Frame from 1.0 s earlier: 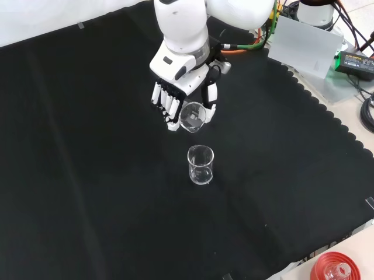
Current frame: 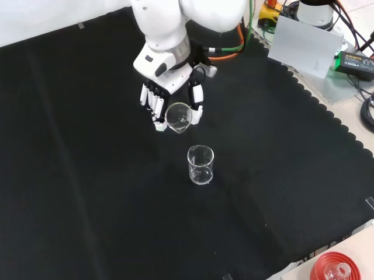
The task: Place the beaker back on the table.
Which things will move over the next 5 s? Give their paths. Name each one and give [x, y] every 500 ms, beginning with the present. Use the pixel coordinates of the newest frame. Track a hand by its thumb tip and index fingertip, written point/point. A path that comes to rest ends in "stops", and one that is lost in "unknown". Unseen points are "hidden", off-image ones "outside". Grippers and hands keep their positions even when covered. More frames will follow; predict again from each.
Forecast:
clear glass beaker: [179, 117] [174, 117] [170, 118] [168, 120] [168, 127] [165, 130] [168, 132] [167, 134] [166, 137] [164, 138] [163, 138]
five-fingered robot hand: [195, 122]/[162, 129] [190, 122]/[159, 129] [186, 123]/[156, 130] [184, 124]/[155, 132] [183, 130]/[156, 139] [181, 132]/[154, 141] [184, 133]/[157, 142] [184, 135]/[157, 144] [182, 138]/[155, 146] [180, 139]/[153, 148] [178, 139]/[152, 147]

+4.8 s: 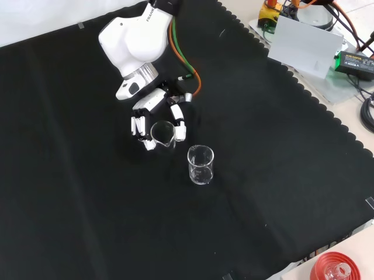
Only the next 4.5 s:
five-fingered robot hand: [179, 139]/[153, 148] [176, 138]/[150, 147] [177, 140]/[151, 147] [179, 138]/[152, 146] [181, 134]/[155, 143] [182, 135]/[155, 143] [182, 135]/[155, 143] [183, 136]/[153, 146] [185, 135]/[152, 144] [183, 131]/[144, 139]

